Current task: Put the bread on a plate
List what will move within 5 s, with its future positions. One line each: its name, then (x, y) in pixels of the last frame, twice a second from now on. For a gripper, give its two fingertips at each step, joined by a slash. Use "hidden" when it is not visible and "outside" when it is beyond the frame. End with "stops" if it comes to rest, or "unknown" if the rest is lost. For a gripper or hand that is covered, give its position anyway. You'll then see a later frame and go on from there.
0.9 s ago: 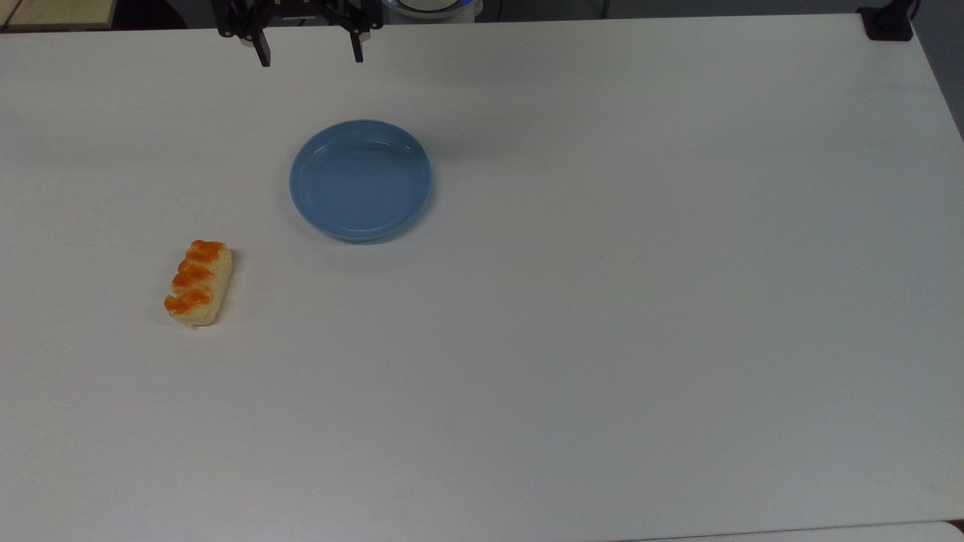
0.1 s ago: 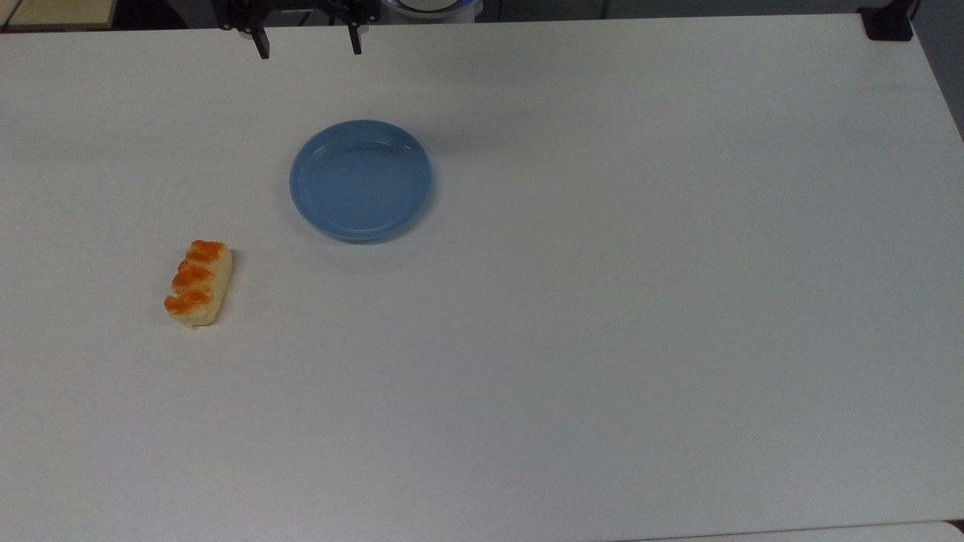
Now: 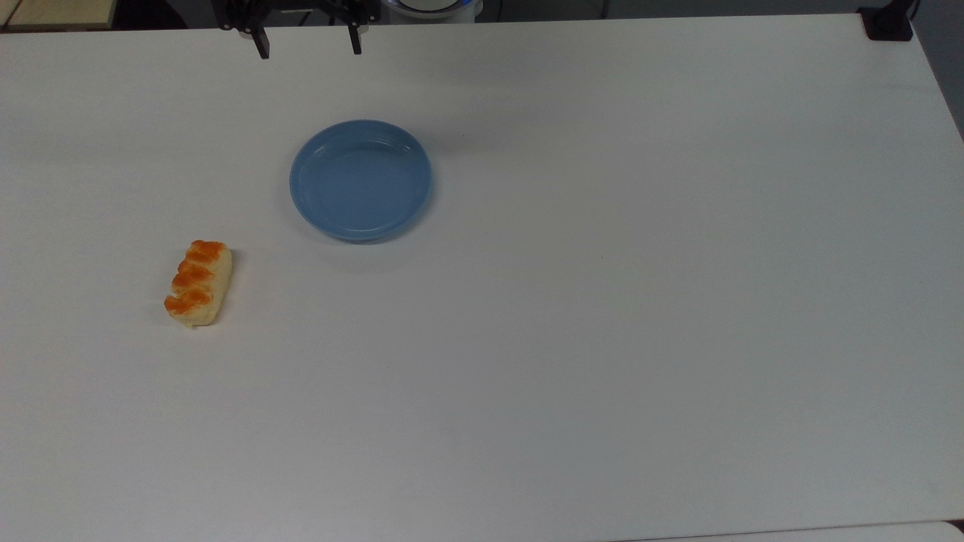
golden bread loaf: (199, 283) (199, 283) (199, 283) (199, 283) (199, 283) (199, 283) (199, 283) (197, 284) (195, 262) (231, 210) (309, 182)
gripper: (271, 58)/(355, 54) (272, 58)/(355, 55) (232, 70)/(315, 69) (176, 165)/(255, 167) (138, 189)/(213, 197) (164, 236)/(233, 245) (169, 261)/(235, 271) (184, 277)/(228, 284) (175, 269)/(216, 275) (210, 209)/(253, 211) (297, 173)/(338, 169)

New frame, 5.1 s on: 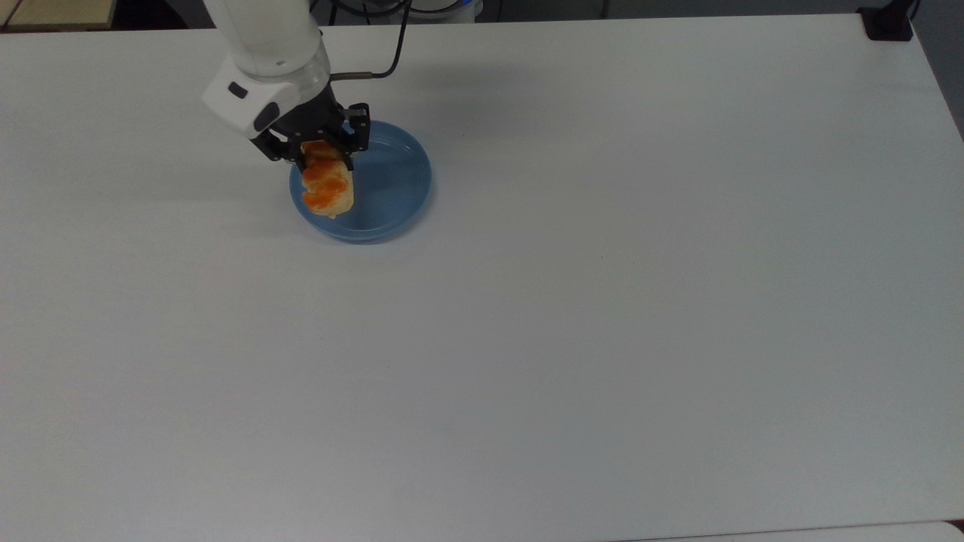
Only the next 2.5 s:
golden bread loaf: (325, 176) (351, 172) (372, 176) stops
gripper: (306, 171)/(347, 166) (331, 167)/(370, 161) (336, 166)/(398, 159) (328, 163)/(393, 157) (299, 138)/(376, 132) (282, 61)/(369, 60)

